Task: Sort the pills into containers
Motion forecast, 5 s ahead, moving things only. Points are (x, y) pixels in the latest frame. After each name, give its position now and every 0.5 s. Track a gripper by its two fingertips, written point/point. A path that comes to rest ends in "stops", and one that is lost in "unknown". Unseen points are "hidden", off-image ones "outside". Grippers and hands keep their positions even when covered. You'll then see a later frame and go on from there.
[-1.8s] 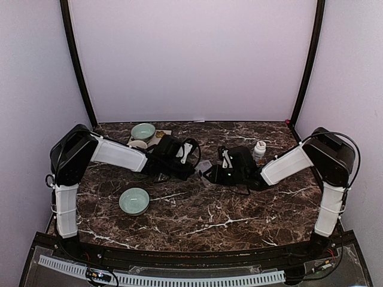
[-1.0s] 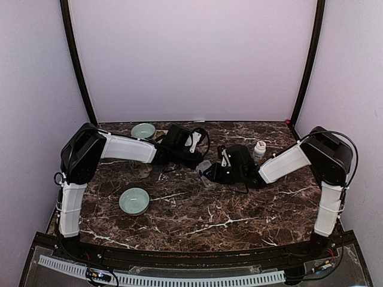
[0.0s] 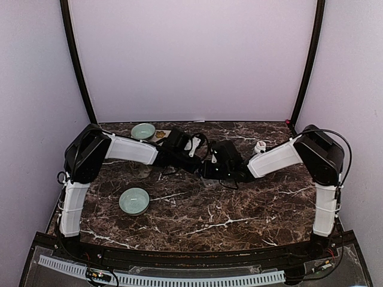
robot's right gripper: (199, 171)/(204, 171) (199, 172)/(208, 171) (202, 173)/(215, 172) (199, 172)/(212, 171) (196, 172)/(210, 170) (195, 171)/(209, 169) (195, 172)/(210, 169) (197, 173)/(214, 169) (201, 176)/(218, 172) stops

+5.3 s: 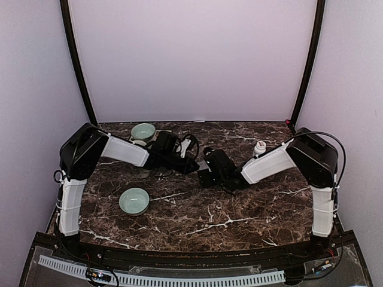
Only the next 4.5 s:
clear plastic pill organizer: (207, 173) (207, 173) (207, 173) (207, 173) (208, 172) (209, 169) (211, 166) stops
robot's left gripper: (196, 167)/(198, 168) (196, 164)/(198, 165) (195, 158)/(198, 160) (198, 150)/(202, 152) (199, 159)/(202, 160) (199, 160)/(202, 161) (195, 162)/(199, 163) (196, 166)/(201, 168) (194, 141)/(202, 144) (148, 107)/(163, 112)
robot's right gripper: (200, 177)/(217, 172) (200, 180)/(221, 173) (205, 177)/(226, 171) (215, 185)/(216, 185) (214, 186)/(214, 186) (220, 180)/(221, 180) (224, 171)/(225, 171) (228, 166)/(228, 166) (231, 157)/(239, 156) (252, 129)/(277, 131)

